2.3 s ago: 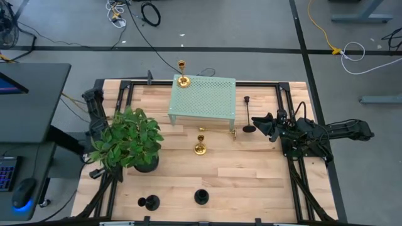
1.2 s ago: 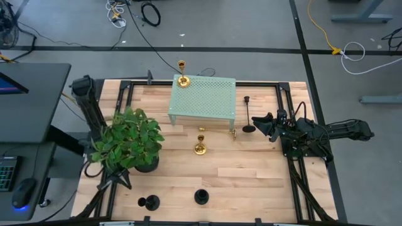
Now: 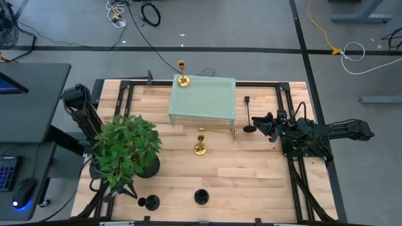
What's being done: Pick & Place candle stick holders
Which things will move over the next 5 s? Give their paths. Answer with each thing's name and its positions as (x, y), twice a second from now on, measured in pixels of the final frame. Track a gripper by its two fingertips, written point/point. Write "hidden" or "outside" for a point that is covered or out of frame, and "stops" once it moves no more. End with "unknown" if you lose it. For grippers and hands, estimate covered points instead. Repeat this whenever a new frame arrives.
black candlestick holder: (150, 203) (150, 203) (150, 203) (150, 203) (150, 202) (150, 203) (145, 202) (137, 200) (129, 197) (115, 188) (103, 183)
robot's left gripper: (138, 200)/(137, 200) (143, 194)/(137, 201) (147, 194)/(141, 202) (152, 200)/(145, 207) (153, 199)/(147, 206) (149, 204)/(148, 205) (146, 205)/(146, 205) (130, 205)/(130, 205) (116, 199)/(116, 199) (104, 188)/(104, 188) (89, 183)/(88, 183)

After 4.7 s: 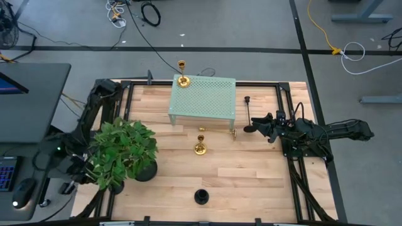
black candlestick holder: (109, 185) (99, 182) (87, 179) (79, 173) (69, 170) (77, 152) (98, 122) (120, 93) (131, 87) (129, 86) (119, 86)
robot's left gripper: (98, 183)/(98, 184) (82, 182)/(82, 183) (78, 175)/(78, 176) (65, 169)/(65, 169) (49, 166)/(48, 166) (61, 142)/(60, 143) (74, 104)/(74, 105) (92, 69)/(91, 69) (119, 58)/(118, 59) (93, 60)/(93, 60) (74, 56)/(74, 57)

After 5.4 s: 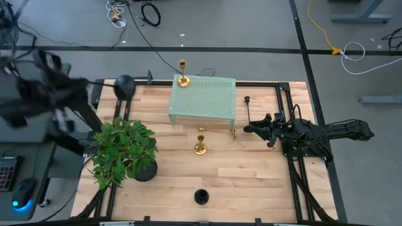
black candlestick holder: (112, 85) (150, 95) (189, 105) (204, 101) (213, 94) (217, 96) (217, 97) (217, 97) (217, 95) (229, 88) (239, 80)
robot's left gripper: (95, 77)/(95, 78) (145, 99)/(145, 99) (195, 107)/(195, 108) (200, 85)/(200, 85) (216, 87)/(216, 88) (220, 91)/(220, 91) (221, 91)/(220, 91) (220, 91)/(220, 91) (221, 90)/(220, 91) (219, 89)/(218, 91) (209, 83)/(208, 86)
robot's right gripper: (250, 128)/(250, 123) (250, 129)/(249, 124) (250, 129)/(249, 124) (252, 125)/(252, 120) (252, 122)/(251, 115) (232, 116)/(233, 108) (223, 104)/(226, 95) (214, 97)/(218, 88) (216, 93)/(216, 93) (226, 86)/(227, 86) (238, 77)/(238, 77)

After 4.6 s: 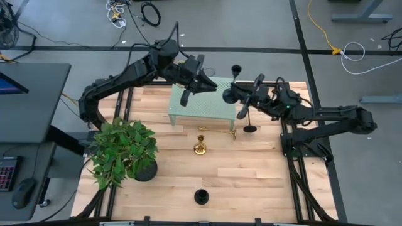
black candlestick holder: (232, 87) (237, 79) (230, 73) (224, 75) stops
robot's left gripper: (217, 87)/(216, 89) (207, 83)/(207, 85) (202, 78)/(201, 81) stops
robot's right gripper: (231, 84)/(232, 84) (236, 75)/(236, 75) (227, 71)/(227, 71) (222, 72)/(222, 72) (223, 72)/(223, 72) (223, 73)/(223, 72) (222, 74)/(224, 72) (232, 74)/(236, 70) (232, 101)/(234, 94) (231, 133)/(231, 125) (226, 149)/(226, 142)

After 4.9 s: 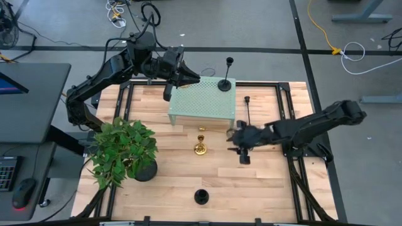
gold candlestick holder: (220, 132) (220, 132) (220, 132) (220, 132) (220, 133) (219, 133) (221, 126) (223, 107) (219, 93) (209, 90) (208, 89)
robot's left gripper: (201, 79)/(200, 81) (200, 81)/(199, 84) (200, 81)/(199, 84) (200, 81)/(199, 84) (200, 81)/(199, 84) (200, 81)/(199, 84) (200, 81)/(199, 84) (200, 81)/(199, 84) (200, 79)/(200, 82) (203, 81)/(202, 83) (210, 83)/(209, 85)
robot's right gripper: (227, 149)/(227, 141) (220, 143)/(221, 136) (218, 138)/(219, 132) (218, 136)/(219, 130) (218, 136)/(218, 134) (218, 141)/(218, 141) (225, 133)/(225, 133) (221, 106)/(222, 105) (216, 94)/(216, 94) (205, 89)/(205, 89) (204, 88)/(204, 88)

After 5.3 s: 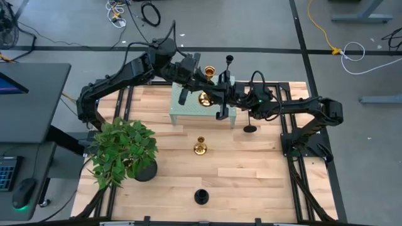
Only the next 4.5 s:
gold candlestick holder: (207, 88) (205, 88) (203, 87) (188, 76) (180, 80) (180, 88) (178, 87) (181, 85) stops
robot's left gripper: (214, 85)/(214, 88) (214, 86)/(214, 87) (209, 83)/(209, 84) (195, 73)/(195, 74) (185, 76)/(185, 77) (183, 84)/(183, 84) (182, 83)/(182, 83) (184, 81)/(184, 82) (184, 80)/(185, 83) (184, 78)/(185, 85)
robot's right gripper: (204, 87)/(204, 87) (203, 87)/(203, 87) (200, 91)/(201, 87) (201, 95)/(201, 90) (201, 100)/(201, 95) (202, 103)/(201, 99) stops

